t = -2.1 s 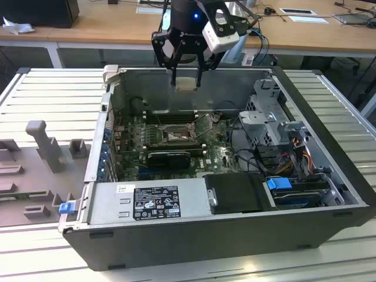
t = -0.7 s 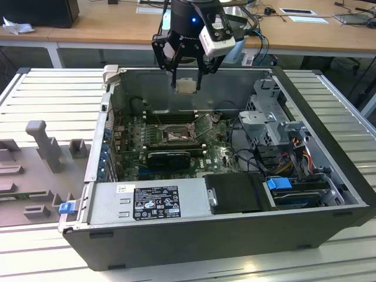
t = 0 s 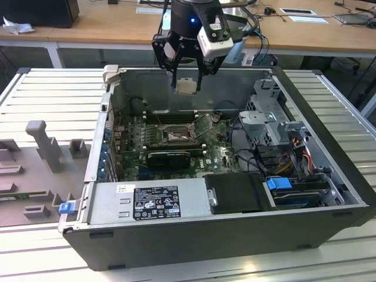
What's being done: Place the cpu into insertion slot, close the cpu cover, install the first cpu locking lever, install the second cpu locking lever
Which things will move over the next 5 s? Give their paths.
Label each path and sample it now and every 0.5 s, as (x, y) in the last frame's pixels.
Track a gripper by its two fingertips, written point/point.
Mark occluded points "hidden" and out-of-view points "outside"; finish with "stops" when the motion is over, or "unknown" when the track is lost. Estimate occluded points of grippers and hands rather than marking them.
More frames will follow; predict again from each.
gripper: (197, 89)/(176, 87) (197, 90)/(177, 87) (197, 90)/(177, 87) (197, 91)/(177, 87) (197, 92)/(177, 88) (197, 92)/(177, 89) (197, 93)/(177, 89) (198, 94)/(178, 89) (198, 95)/(179, 89) stops

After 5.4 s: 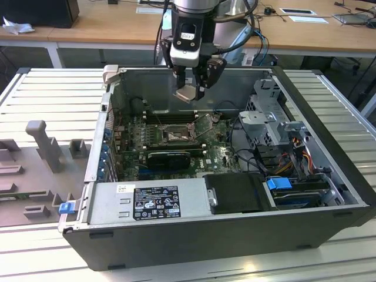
square silver cpu: (187, 93) (187, 94) (187, 95) (187, 96) (187, 96) (187, 98) (187, 101) (186, 105) (185, 108) (185, 113) (184, 117)
gripper: (198, 99)/(182, 90) (198, 100)/(183, 91) (196, 101)/(182, 91) (195, 102)/(182, 91) (195, 102)/(183, 92) (194, 105)/(185, 93) (193, 109)/(188, 97) (192, 113)/(189, 100) (191, 117)/(188, 104) (190, 122)/(187, 109) (189, 126)/(186, 113)

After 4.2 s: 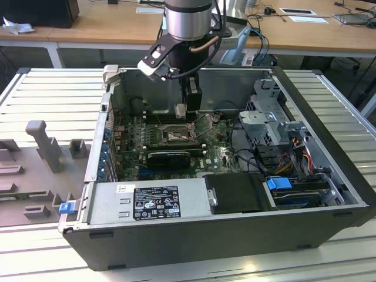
square silver cpu: (185, 111) (184, 115) (184, 118) (183, 122) (182, 125) (180, 127) (179, 129) (179, 130) stops
gripper: (190, 119)/(187, 107) (190, 123)/(187, 110) (189, 127)/(186, 114) (188, 130)/(186, 117) (185, 133)/(183, 121) (183, 136)/(180, 123) (181, 137)/(179, 125) (180, 139)/(178, 127) (180, 138)/(178, 126) (180, 140)/(178, 128) (180, 142)/(179, 130)

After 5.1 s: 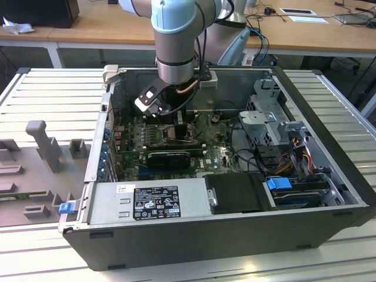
gripper: (180, 142)/(179, 130) (180, 141)/(179, 128) (180, 135)/(179, 130) (180, 131)/(180, 131) (180, 131)/(180, 131) (181, 131)/(181, 131) (181, 131)/(181, 130) (181, 130)/(181, 130) (181, 128)/(181, 128) stops

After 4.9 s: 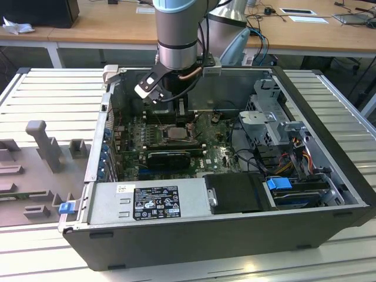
gripper: (181, 127)/(181, 127) (181, 125)/(181, 125) (181, 122)/(181, 122) (181, 119)/(181, 119) (182, 118)/(182, 118) (184, 114)/(184, 114) (188, 114)/(188, 114) (192, 114)/(192, 114) (194, 113)/(194, 113) (198, 113)/(198, 113) (200, 113)/(200, 113)

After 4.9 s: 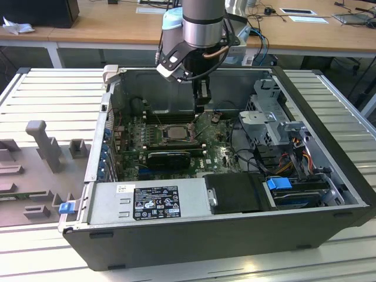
gripper: (200, 113)/(200, 113) (203, 113)/(203, 113) (205, 113)/(205, 113) (210, 113)/(210, 113) (212, 113)/(212, 113) (213, 113)/(213, 113) (215, 113)/(215, 113) (215, 118)/(215, 117) (212, 120)/(212, 120) stops

